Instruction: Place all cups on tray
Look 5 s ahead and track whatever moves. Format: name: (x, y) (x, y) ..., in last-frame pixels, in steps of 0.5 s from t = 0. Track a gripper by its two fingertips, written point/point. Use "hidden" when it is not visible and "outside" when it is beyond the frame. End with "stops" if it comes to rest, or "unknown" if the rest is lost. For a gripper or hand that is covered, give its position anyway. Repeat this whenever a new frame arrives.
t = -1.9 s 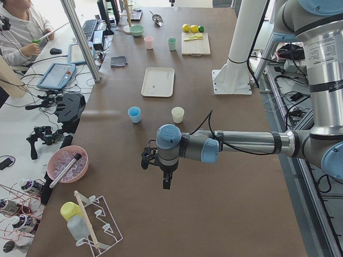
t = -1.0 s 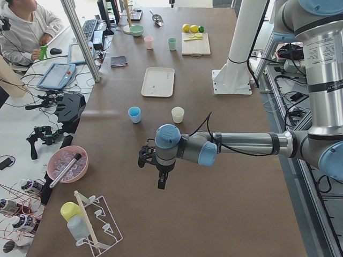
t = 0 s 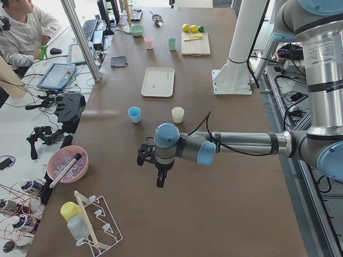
green cup: (172, 44) (172, 44) (172, 44) (172, 44) (172, 44) (172, 44) (172, 44) (169, 48) (166, 51) (165, 55) (165, 57)
robot's left gripper: (161, 184)/(165, 166) (160, 183)/(164, 165) (157, 180)/(162, 162) (154, 176)/(158, 159) (154, 176)/(158, 159) (154, 173)/(158, 156) (157, 151)/(159, 136) (165, 126)/(165, 113) (172, 123)/(173, 111) (178, 124)/(178, 113) (178, 119)/(178, 116)
robot's right gripper: (172, 11)/(170, 7) (173, 13)/(171, 10) (173, 21)/(173, 18) (175, 36)/(174, 32) (173, 42)/(174, 38) (173, 43)/(174, 40) (173, 43)/(173, 43) (168, 46)/(168, 46) (167, 50)/(167, 50) (167, 53)/(167, 53) (166, 58)/(166, 58)

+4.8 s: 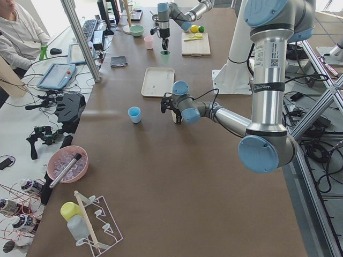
cream cup: (177, 115) (172, 105) (167, 95) (162, 85) (162, 85) hidden hidden hidden hidden hidden (162, 85)
green cup: (165, 57) hidden hidden hidden hidden hidden (167, 68) stops
pink cup: (149, 42) (149, 42) (149, 42) (149, 42) (149, 42) (149, 42) (149, 42) (149, 42) (149, 48) (149, 55) (150, 61)
robot's left gripper: (178, 124)/(179, 115) (173, 107)/(173, 106) (165, 90)/(165, 90) (163, 87)/(163, 87) (158, 90)/(158, 84) (145, 101)/(147, 91) (135, 112)/(139, 102) (130, 121)/(135, 110) (128, 124)/(132, 114) (131, 122)/(134, 113) (134, 120)/(135, 117)
robot's right gripper: (166, 56)/(166, 56) (165, 60)/(165, 60) (167, 64)/(167, 64) (165, 63)/(166, 60) (155, 46)/(158, 43) (150, 37)/(152, 32) (150, 40)/(152, 34) (151, 44)/(152, 40) (149, 44)/(149, 44) (148, 52)/(148, 52) (153, 61)/(153, 61)

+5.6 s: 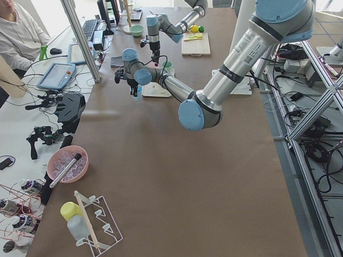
blue cup: (137, 92) (142, 89) (147, 86) (152, 83) stops
robot's left gripper: (136, 96)/(136, 96) (147, 86)/(147, 86) (149, 86)/(150, 83) (138, 98)/(140, 87) (127, 128)/(134, 116) (132, 160)/(141, 146) (144, 174)/(151, 158) (144, 177)/(150, 159) (147, 180)/(152, 161) stops
robot's right gripper: (157, 68)/(158, 66) (152, 62)/(155, 58) (150, 56)/(154, 52) (148, 49)/(152, 45) (149, 35)/(151, 32) (156, 23)/(156, 20) (162, 18)/(161, 14) (163, 17)/(163, 13) (164, 15)/(163, 11) stops

